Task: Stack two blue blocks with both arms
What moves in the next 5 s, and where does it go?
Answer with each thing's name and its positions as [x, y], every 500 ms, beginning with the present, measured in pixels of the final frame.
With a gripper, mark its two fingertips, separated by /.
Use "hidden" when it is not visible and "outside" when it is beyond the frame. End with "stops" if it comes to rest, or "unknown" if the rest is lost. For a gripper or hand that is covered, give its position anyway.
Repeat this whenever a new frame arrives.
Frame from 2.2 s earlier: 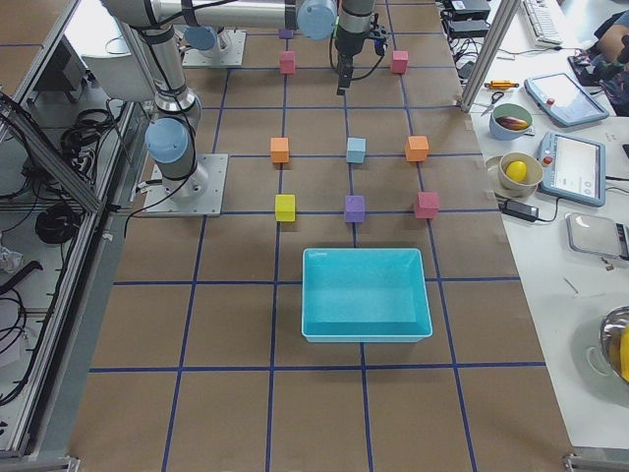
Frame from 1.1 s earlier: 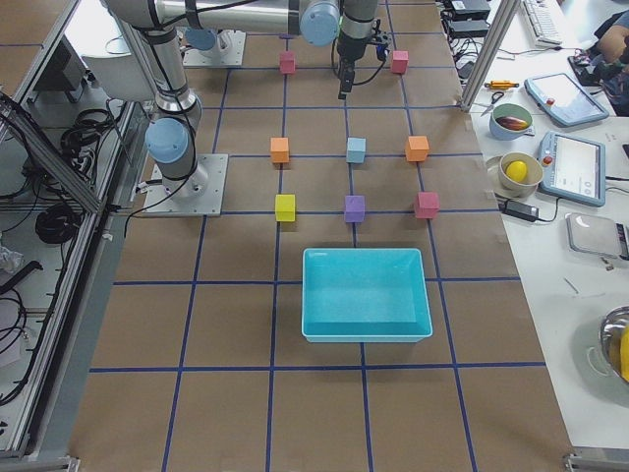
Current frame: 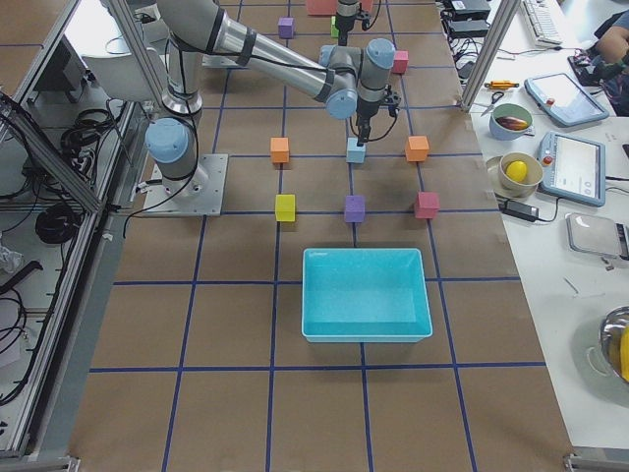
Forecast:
light blue block: [356, 149] [356, 149] [356, 149] [359, 147] [363, 143] [376, 126] [388, 110] [396, 100] stops
light blue block: hidden hidden [346, 59] [346, 59] [346, 59] hidden hidden hidden [360, 44] [367, 40] [372, 38]
robot's left gripper: [340, 47]/[341, 60] [342, 51]/[342, 64] [345, 52]/[345, 65] [345, 55]/[345, 65] [346, 56]/[346, 63] [347, 54]/[347, 61] [349, 52]/[349, 59] [353, 49]/[353, 56] [356, 42]/[357, 49] [365, 38]/[366, 44] [371, 32]/[371, 39]
robot's right gripper: [359, 126]/[360, 145] [354, 135]/[355, 154] [355, 140]/[356, 159] [356, 147]/[356, 158] [365, 137]/[365, 148] [383, 103]/[383, 114] [393, 92]/[394, 103] [394, 95]/[395, 105] [393, 97]/[395, 108] stops

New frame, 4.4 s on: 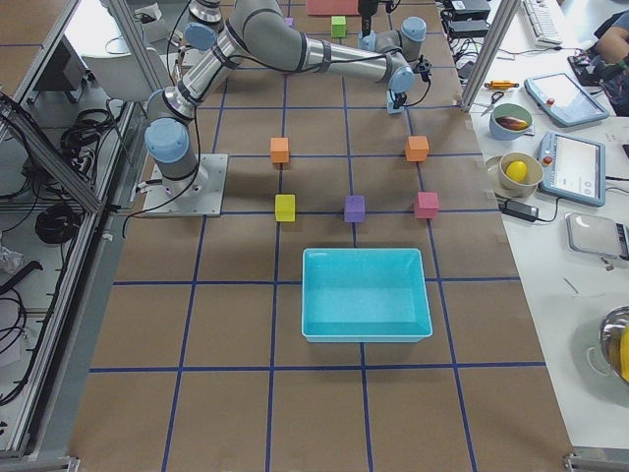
light blue block: [367, 40] [372, 38] hidden hidden hidden [397, 70] [398, 76] [399, 81] [400, 86] stops
robot's left gripper: [364, 39]/[365, 45] [370, 33]/[371, 39] [373, 32]/[374, 39] [378, 39]/[379, 46] [388, 51]/[390, 58] [395, 66]/[398, 73] [398, 80]/[401, 88] [398, 82]/[402, 90] [398, 82]/[402, 90] [398, 85]/[401, 93] [397, 79]/[403, 93]
robot's right gripper: [394, 97]/[397, 108] [396, 96]/[398, 110] [396, 88]/[396, 104] [390, 74]/[390, 92] [362, 77]/[362, 95] [342, 83]/[341, 103] [344, 76]/[342, 96] [342, 72]/[341, 92] [336, 74]/[334, 94] [331, 73]/[329, 92] [330, 72]/[330, 92]

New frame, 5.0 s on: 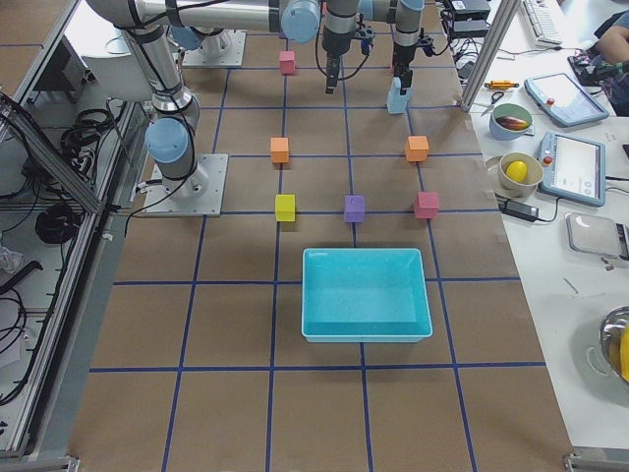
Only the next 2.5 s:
robot's left gripper: [397, 79]/[403, 93] [394, 47]/[398, 60] outside/[370, 2] outside stops

